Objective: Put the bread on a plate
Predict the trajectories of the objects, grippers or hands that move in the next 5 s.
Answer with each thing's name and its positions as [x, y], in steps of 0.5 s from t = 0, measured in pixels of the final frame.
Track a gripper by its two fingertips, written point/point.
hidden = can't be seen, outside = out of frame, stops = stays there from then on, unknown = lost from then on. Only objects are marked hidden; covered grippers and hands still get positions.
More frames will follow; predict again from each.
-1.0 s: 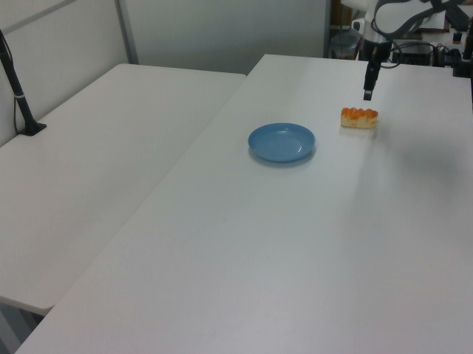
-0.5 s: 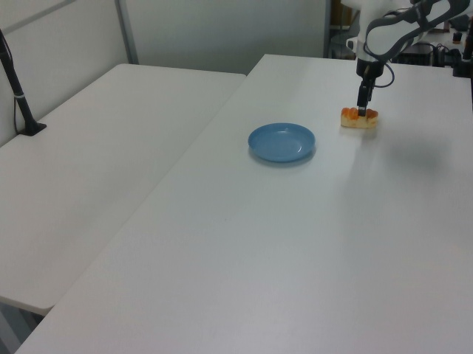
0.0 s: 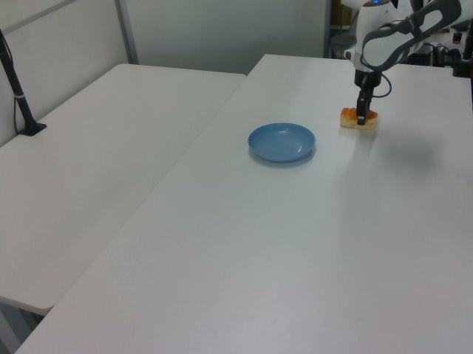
bread roll with orange top: [359, 119] [358, 115] [342, 93] [310, 79] [293, 103] [285, 127] [284, 141] stops
gripper: [365, 114]/[361, 125] [364, 115]/[361, 121] [351, 79]/[347, 84] [316, 67]/[308, 72] [301, 110]/[293, 115] [291, 131]/[282, 138] [294, 129]/[277, 142] [300, 101]/[281, 114] [348, 39]/[330, 54] [368, 21]/[355, 34] [358, 26]/[346, 40]

